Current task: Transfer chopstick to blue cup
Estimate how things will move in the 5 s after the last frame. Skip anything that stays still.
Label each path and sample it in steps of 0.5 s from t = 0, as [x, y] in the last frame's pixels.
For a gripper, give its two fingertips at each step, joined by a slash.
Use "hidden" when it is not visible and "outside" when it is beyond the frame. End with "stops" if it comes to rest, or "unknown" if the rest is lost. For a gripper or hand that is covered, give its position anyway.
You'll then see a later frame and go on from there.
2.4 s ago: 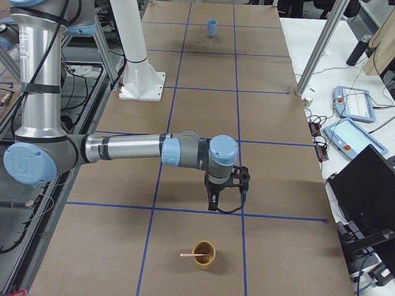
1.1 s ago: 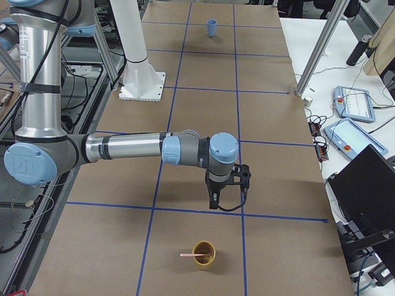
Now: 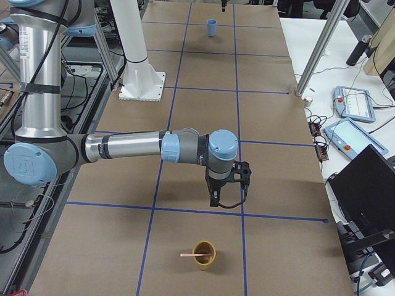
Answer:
blue cup: [212, 28] [212, 28] [212, 28] [212, 28] [213, 27] [214, 27] [221, 30] [226, 42] [226, 67] [227, 73] [227, 78]
robot's left gripper: [223, 9]/[221, 14] [217, 14]/[215, 19] [214, 16]/[212, 21] [212, 20]/[210, 25] [210, 24]/[209, 26] [211, 24]/[211, 25] [223, 20]/[224, 21] [222, 38]/[223, 38] [222, 63]/[222, 63] [223, 72]/[224, 72] [222, 77]/[222, 78]

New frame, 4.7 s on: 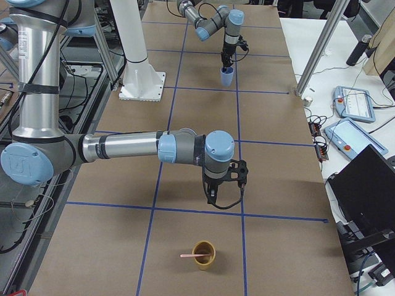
robot's left gripper: [223, 75]/[223, 75] [222, 78]/[222, 79] [221, 78]/[223, 80] [224, 57]/[229, 63] [225, 42]/[230, 47] stops
robot's right gripper: [212, 178]/[211, 199] [213, 177]/[212, 199] [216, 177]/[214, 199] [217, 177]/[216, 199] [211, 200]/[212, 225] [203, 223]/[207, 249] [192, 231]/[197, 257] [188, 237]/[194, 263] [185, 246]/[189, 264] [184, 251]/[187, 266] [187, 257]/[188, 261]

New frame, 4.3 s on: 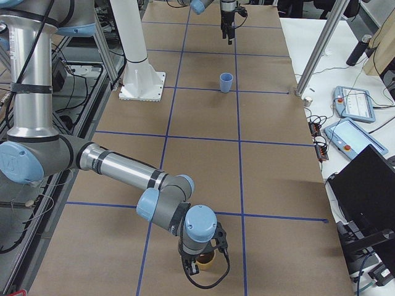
pink chopstick: hidden hidden hidden [201, 255] [198, 248] [203, 233] [231, 198] [258, 164] [260, 130] [255, 97] [248, 70]
yellow-brown cup: [204, 255] [207, 255] [209, 255] [212, 255] stops
robot's left gripper: [224, 41]/[229, 47] [223, 42]/[228, 47] [223, 41]/[228, 47] [223, 41]/[228, 47] [223, 41]/[228, 47] [222, 41]/[227, 47] [221, 40]/[226, 46] [225, 34]/[229, 40] [230, 29]/[232, 35] [237, 18]/[238, 25] [243, 4]/[242, 10]
robot's right gripper: [184, 250]/[188, 266] [185, 256]/[187, 263] [192, 257]/[192, 259] [191, 255]/[191, 258] [180, 247]/[180, 249] [178, 240]/[179, 243] [189, 224]/[190, 226] [240, 166]/[240, 169] [264, 110]/[265, 112] [254, 78]/[254, 80] [239, 61]/[238, 62]

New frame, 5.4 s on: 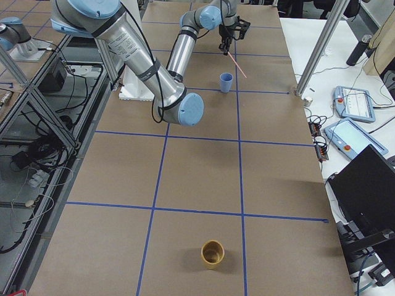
pink chopstick: [236, 64] [230, 64] [225, 64] [222, 65] [222, 68] [222, 71] [222, 73] stops
robot's left gripper: outside/[241, 4] outside/[239, 5] outside/[238, 5] outside/[238, 5] outside/[238, 5] outside/[238, 5] outside/[238, 5] outside/[238, 5] outside/[237, 5] [237, 1]/[235, 7] [235, 1]/[233, 7]
robot's right gripper: [228, 56]/[227, 57] [216, 53]/[216, 54] [213, 53]/[213, 54] [211, 56]/[211, 57] [211, 60]/[210, 61] [214, 64]/[213, 65] [216, 64]/[215, 67] [226, 58]/[222, 70] [237, 80]/[235, 94] [237, 132]/[238, 148] [231, 179]/[232, 200]

